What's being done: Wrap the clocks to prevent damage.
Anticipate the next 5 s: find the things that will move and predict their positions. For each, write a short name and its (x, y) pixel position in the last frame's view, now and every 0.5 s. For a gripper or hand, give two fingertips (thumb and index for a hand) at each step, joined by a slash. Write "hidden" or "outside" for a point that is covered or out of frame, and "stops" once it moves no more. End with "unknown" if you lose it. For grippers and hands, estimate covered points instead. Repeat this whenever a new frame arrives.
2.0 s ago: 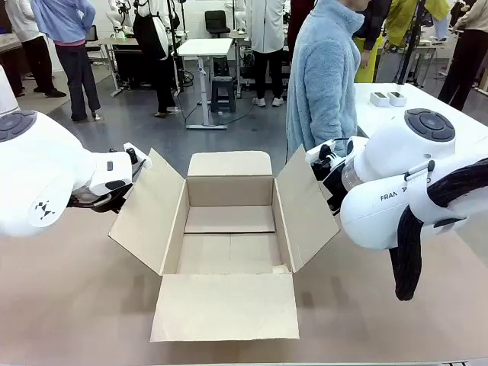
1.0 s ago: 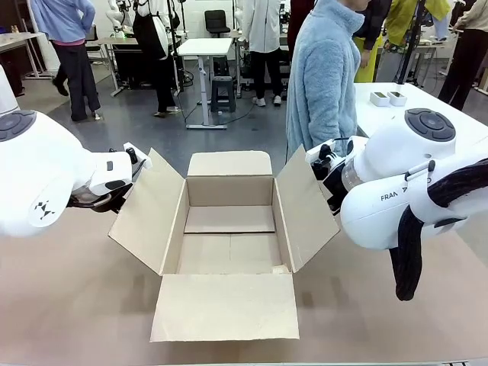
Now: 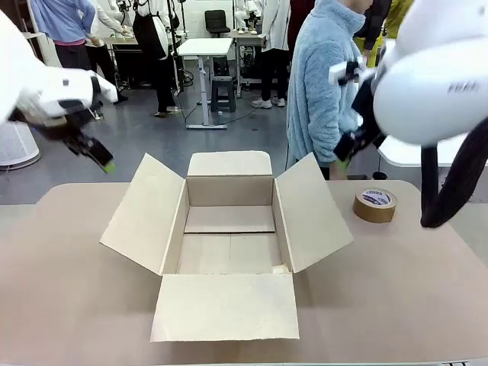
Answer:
small white clock: hidden (397, 98) (397, 98) (397, 98) (397, 98) hidden (425, 121) stops
hand on the left: (345, 183)/(340, 191) (346, 182)/(342, 191) (347, 177)/(342, 185) (345, 174)/(341, 179) (348, 180)/(343, 187) (356, 181)/(352, 190) (345, 182)/(340, 190) (348, 182)/(344, 191) (353, 182)/(348, 190) stops
hand on the right: outside outside outside (390, 91)/(403, 84) (393, 93)/(405, 90) (409, 89)/(422, 82) (414, 115)/(433, 111) (399, 103)/(416, 100) (381, 95)/(393, 91) (376, 102)/(390, 95) (381, 103)/(395, 95)
robot's left gripper: (109, 168)/(82, 152) (90, 121)/(61, 102) (94, 129)/(67, 111) (89, 101)/(88, 93) (63, 109)/(68, 104) (54, 114)/(56, 108) (55, 116)/(57, 110) (54, 116)/(55, 110) (52, 110)/(52, 109) stops
robot's right gripper: (374, 144)/(342, 162) (379, 102)/(341, 123) (379, 103)/(341, 122) (381, 78)/(359, 85) (393, 99)/(383, 96) (406, 106)/(395, 103) (405, 106)/(394, 103) (405, 106)/(394, 104) (401, 113)/(395, 111) (392, 117)/(391, 116) (395, 118)/(395, 117)

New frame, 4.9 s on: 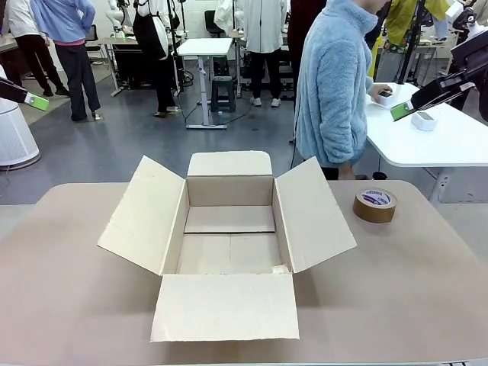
small white clock: (385, 98) (399, 110) (408, 119) hidden hidden hidden hidden (408, 120) hidden hidden hidden
hand on the left: (355, 181)/(350, 190) (353, 181)/(349, 190) (352, 181)/(348, 190) outside outside outside outside outside outside (414, 115)/(421, 112) outside
hand on the right: (378, 101)/(392, 92) (391, 112)/(405, 104) outside outside outside outside outside outside outside outside outside
robot's left gripper: (49, 107)/(49, 107) (50, 107)/(50, 107) (85, 120)/(85, 120) (103, 160)/(103, 159) (102, 153)/(102, 153) (120, 160)/(119, 160) (135, 200)/(134, 200) (130, 205)/(130, 205) (132, 205)/(132, 205) (143, 218)/(142, 218) (141, 218)/(140, 218)
robot's right gripper: (394, 117)/(394, 117) (393, 118)/(393, 118) (335, 147)/(335, 148) (322, 187)/(321, 187) (322, 182)/(321, 182) (298, 193)/(297, 193) (309, 208)/(309, 209) (318, 214)/(318, 214) (328, 221)/(328, 221) (316, 233)/(316, 233) (315, 231)/(315, 231)

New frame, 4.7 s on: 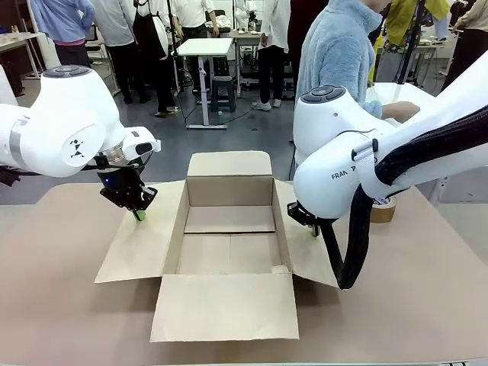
clear bubble wrap: (404, 119) (404, 119) (404, 119) (411, 114) (416, 110) (416, 109) (416, 107) (404, 109) (393, 118) stops
hand on the left: (414, 115)/(421, 112) outside outside outside outside outside outside (425, 111)/(433, 107) (407, 120)/(415, 118) outside (399, 123)/(408, 124)
hand on the right: outside outside (380, 106)/(387, 108) outside outside outside (408, 94)/(415, 95) (391, 90)/(397, 91) (372, 104)/(378, 104) (375, 103)/(382, 103) (384, 109)/(396, 109)

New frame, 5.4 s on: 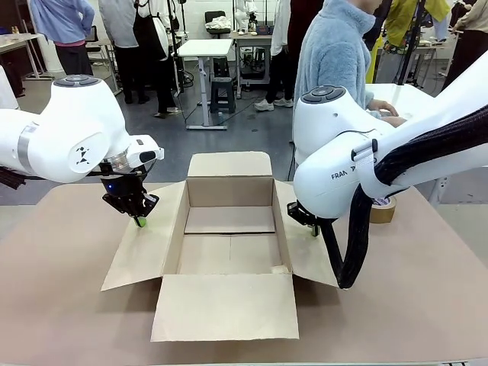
clear bubble wrap: (393, 119) (393, 119) (400, 117) (401, 117) (401, 117) (401, 117) (400, 115) (401, 112) (404, 110) (401, 115) (397, 117)
hand on the left: (401, 121)/(409, 122) (406, 117)/(414, 118) (409, 105)/(414, 101) (402, 105)/(406, 104) (396, 107)/(400, 109) (395, 108)/(399, 110) (394, 108)/(399, 110) (394, 108)/(399, 110) (395, 109)/(400, 110) (403, 110)/(412, 113) (403, 115)/(412, 118)
hand on the right: (384, 112)/(398, 115) (383, 111)/(395, 112) outside outside (373, 102)/(379, 103) (373, 104)/(381, 105) (374, 100)/(385, 99) (379, 96)/(393, 93) (389, 99)/(404, 96) (390, 105)/(405, 104) (386, 108)/(400, 107)

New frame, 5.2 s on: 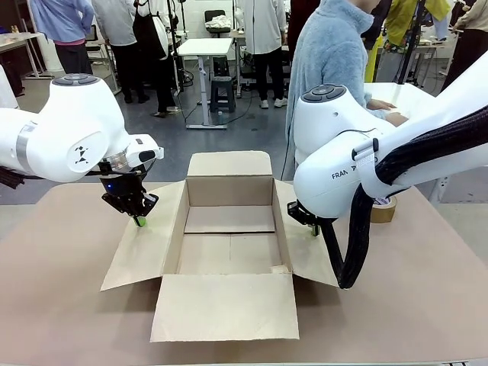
small white clock: hidden hidden hidden hidden hidden hidden hidden (271, 143) (253, 128) (236, 154) (225, 232)
clear bubble wrap: (395, 117) (393, 117) (392, 117) (391, 117) (389, 117) (383, 117) hidden (271, 135) (253, 117) (236, 142) (225, 219)
hand on the left: (401, 117)/(409, 120) (397, 116)/(407, 120) (393, 114)/(405, 120) (392, 113)/(404, 120) (391, 112)/(403, 119) (351, 118)/(359, 124) (286, 125)/(289, 133) (252, 123)/(250, 135) (228, 109)/(227, 126) (212, 129)/(207, 149) (209, 193)/(194, 213)
hand on the right: (383, 109)/(396, 108) (378, 109)/(392, 107) (374, 109)/(388, 107) (372, 109)/(386, 107) (371, 109)/(384, 107) (365, 108)/(378, 106) outside (287, 126)/(292, 135) (280, 119)/(278, 129) (266, 139)/(266, 153) (247, 195)/(259, 215)

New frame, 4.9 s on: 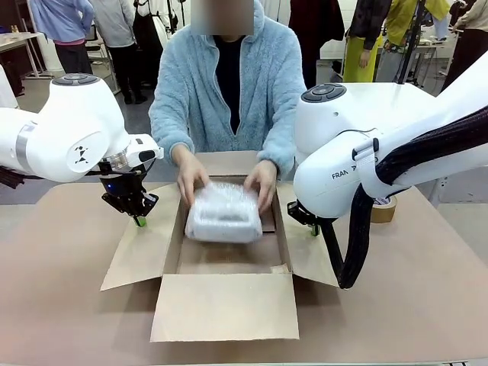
small white clock: (223, 225) (227, 247) stops
small white clock: (225, 208) (228, 227) stops
clear bubble wrap: (224, 213) (227, 231) stops
hand on the left: (208, 185)/(192, 206) (204, 204)/(193, 220) (185, 189)/(181, 199) (181, 187)/(178, 195) (181, 188)/(178, 195) outside outside outside outside (185, 188)/(181, 196) (184, 188)/(181, 195)
hand on the right: (246, 187)/(259, 209) (255, 205)/(265, 220) (275, 190)/(281, 199) outside outside outside outside outside outside outside outside
robot's left gripper: (142, 224)/(142, 224) (142, 224)/(142, 224) (142, 224)/(142, 224) (134, 209)/(134, 209) (64, 197)/(64, 197) (60, 200)/(60, 200) (36, 196)/(36, 196) (34, 194)/(34, 194) (53, 193)/(53, 193) (44, 203)/(45, 203) (42, 199)/(42, 199)
robot's right gripper: (316, 231)/(315, 231) (316, 231)/(315, 231) (316, 231)/(315, 231) (327, 216)/(327, 216) (387, 187)/(386, 187) (382, 192)/(381, 192) (413, 199)/(413, 199) (420, 196)/(420, 196) (416, 180)/(416, 180) (426, 201)/(426, 201) (426, 211)/(426, 211)

